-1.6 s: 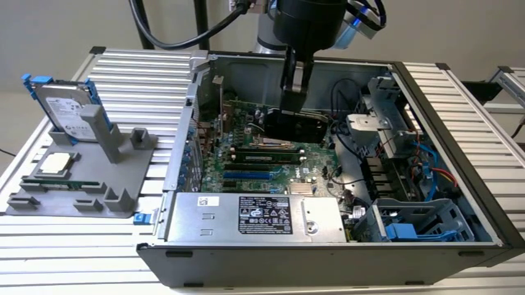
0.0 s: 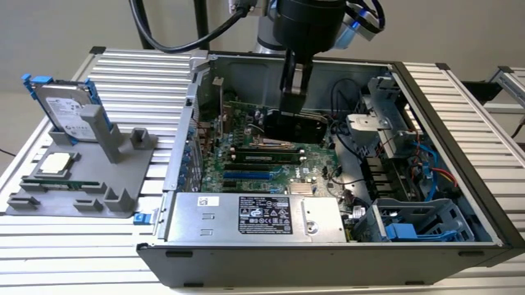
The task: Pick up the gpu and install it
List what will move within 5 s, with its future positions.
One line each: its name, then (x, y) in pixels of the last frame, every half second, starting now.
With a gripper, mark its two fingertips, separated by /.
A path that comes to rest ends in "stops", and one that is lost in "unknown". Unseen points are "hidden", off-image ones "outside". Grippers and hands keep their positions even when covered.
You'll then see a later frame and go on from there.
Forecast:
graphics card with black cooler: (275, 124) (275, 124) (274, 125) (274, 126) (274, 126) (273, 129) (273, 131) (272, 133) (272, 136) stops
gripper: (285, 120)/(285, 120) (285, 122)/(285, 122) (285, 123)/(285, 123) (285, 123)/(285, 123) (285, 123)/(285, 123) (285, 124)/(285, 124) (284, 128)/(284, 128) (283, 130)/(283, 130) (283, 133)/(283, 133) stops

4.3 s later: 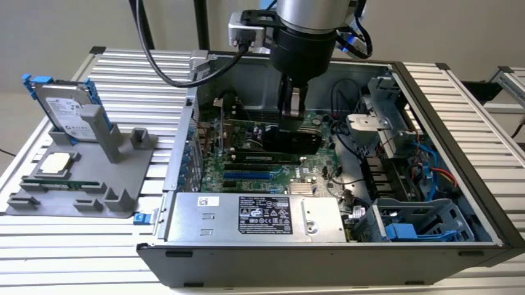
graphics card with black cooler: (272, 137) (271, 138) (271, 139) (270, 142) (268, 144) (267, 146) (265, 149) stops
gripper: (283, 134)/(283, 134) (282, 135)/(282, 135) (282, 137)/(282, 137) (281, 140)/(281, 140) (280, 142)/(280, 142) (277, 144)/(277, 144) (275, 147)/(275, 147) stops

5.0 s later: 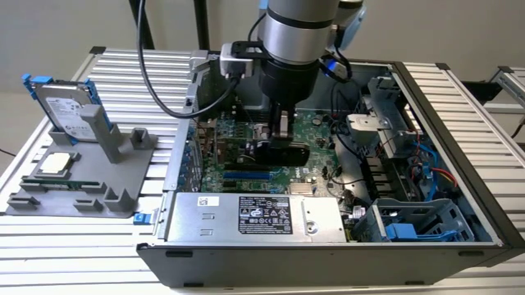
graphics card with black cooler: (262, 152) (259, 152) (256, 153) (254, 154) (253, 155) (253, 156) (252, 156) (251, 157) (250, 158) (247, 159) (245, 159)
gripper: (273, 149)/(273, 149) (272, 150)/(272, 150) (268, 151)/(268, 151) (265, 153)/(265, 153) (265, 153)/(265, 153) (265, 153)/(265, 153) (265, 153)/(265, 153) (264, 154)/(264, 154) (262, 155)/(262, 155) (259, 157)/(259, 157) (257, 157)/(257, 157)

